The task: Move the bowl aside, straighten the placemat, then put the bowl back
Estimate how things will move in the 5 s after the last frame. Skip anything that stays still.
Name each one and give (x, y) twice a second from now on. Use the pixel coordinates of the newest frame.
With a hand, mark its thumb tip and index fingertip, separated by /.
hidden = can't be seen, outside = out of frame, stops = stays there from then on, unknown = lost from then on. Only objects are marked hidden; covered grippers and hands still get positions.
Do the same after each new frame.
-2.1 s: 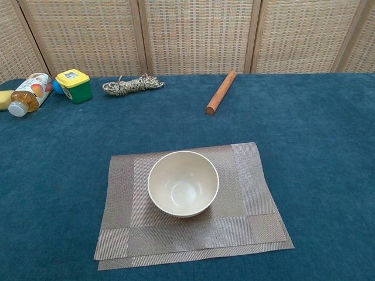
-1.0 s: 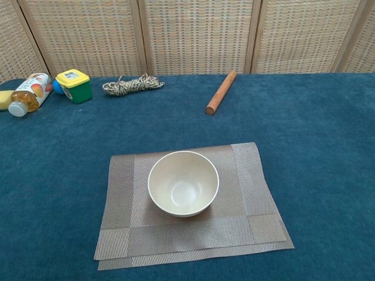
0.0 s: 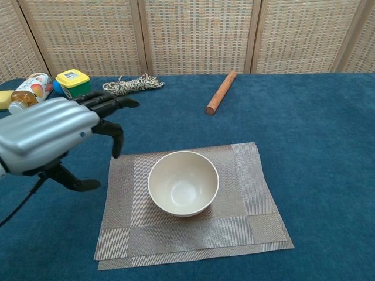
cream bowl: (183, 184) (183, 184) (183, 184) (182, 175) (116, 139) (23, 140) (3, 163) (2, 183) stops
left robot hand: (98, 184)/(115, 156) (138, 207)/(157, 183) (158, 214)/(172, 196) (161, 200)/(162, 194) (98, 165)/(98, 159) (6, 170)/(2, 163) outside outside outside (16, 180)/(44, 137) (82, 239)/(118, 189)

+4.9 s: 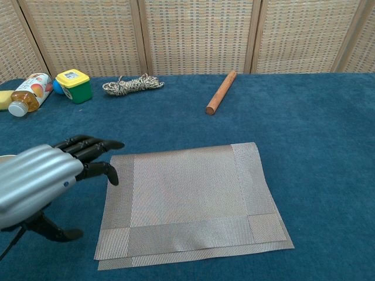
grey woven placemat: (190, 204) (190, 204) (191, 203) (194, 202) (196, 202) (197, 201) (197, 201) (197, 199) (196, 203) stops
left robot hand: (81, 234)/(115, 184) (88, 259)/(126, 211) (96, 257)/(127, 216) (106, 252)/(133, 214) (111, 241)/(134, 214) (116, 235)/(137, 212) (123, 230)/(141, 204) (120, 215)/(135, 190) (118, 213)/(134, 190) (111, 227)/(110, 221) (101, 223)/(102, 218)

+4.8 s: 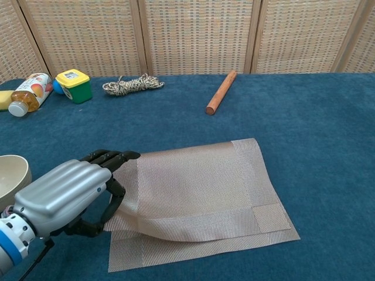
grey woven placemat: (196, 203) (195, 203) (192, 197) (181, 161) (172, 149) (171, 156) stops
left robot hand: (102, 227)/(103, 222) (98, 218)/(100, 212) (108, 144)/(101, 144) (111, 82)/(102, 82) (98, 83)/(98, 54) (74, 98)/(82, 44) (25, 115)/(35, 61) outside outside outside outside
right robot hand: outside outside outside outside outside outside outside (374, 208)/(343, 121) (308, 218)/(285, 131) (254, 226)/(243, 145) (242, 227)/(239, 153)

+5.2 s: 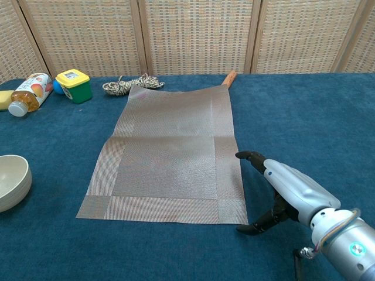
grey woven placemat: (171, 156) (171, 156) (169, 154) (166, 151) (166, 152) (166, 152) (166, 152) (168, 152) (184, 159) (232, 173) (280, 175)
wooden rolling pin: (221, 93) (221, 93) (221, 93) (221, 93) (221, 93) (221, 93) (221, 93) (222, 93) (226, 93) (233, 94) (238, 95)
right robot hand: (238, 228)/(237, 155) (233, 228)/(235, 156) (228, 214)/(232, 146) (226, 187)/(233, 139) (226, 190)/(231, 175) (229, 184)/(230, 176) (231, 182)/(233, 177) (235, 181)/(236, 176) (268, 183)/(268, 176) (309, 188)/(308, 179) outside

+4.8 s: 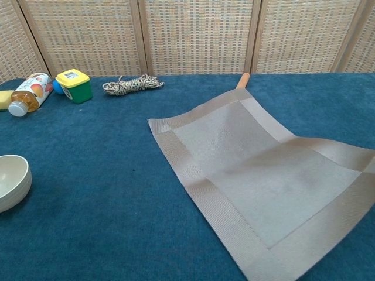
grey woven placemat: (270, 179) (296, 169) (293, 172) (291, 174) (291, 174) (291, 174) (291, 174) (292, 174) (289, 174) (275, 173) (255, 175)
wooden rolling pin: (237, 95) (239, 95) (239, 95) (239, 95) (239, 95) (239, 95) (239, 95) (239, 95) (238, 95) (234, 95) (228, 94)
left robot hand: outside outside outside (40, 133)/(61, 79) (98, 125)/(115, 93) (132, 134)/(150, 106) (154, 143)/(171, 118) (166, 146)/(180, 130) (169, 142)/(175, 136) (157, 138)/(161, 136) (133, 148)/(138, 145)

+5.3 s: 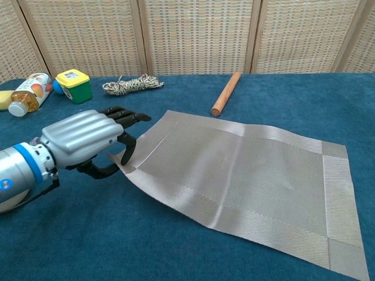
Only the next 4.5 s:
cream bowl: (2, 183) (2, 183) (2, 183) (2, 183) (2, 183) (2, 183) (2, 183) (2, 183) (4, 182) (5, 168)
grey woven placemat: (244, 183) (219, 198) (222, 207) stops
left robot hand: (118, 166)/(123, 163) (86, 203)/(91, 202) (93, 235)/(98, 236) (57, 246)/(110, 190) (19, 235)/(79, 160) outside outside outside (0, 196)/(0, 186) (0, 180)/(0, 171)

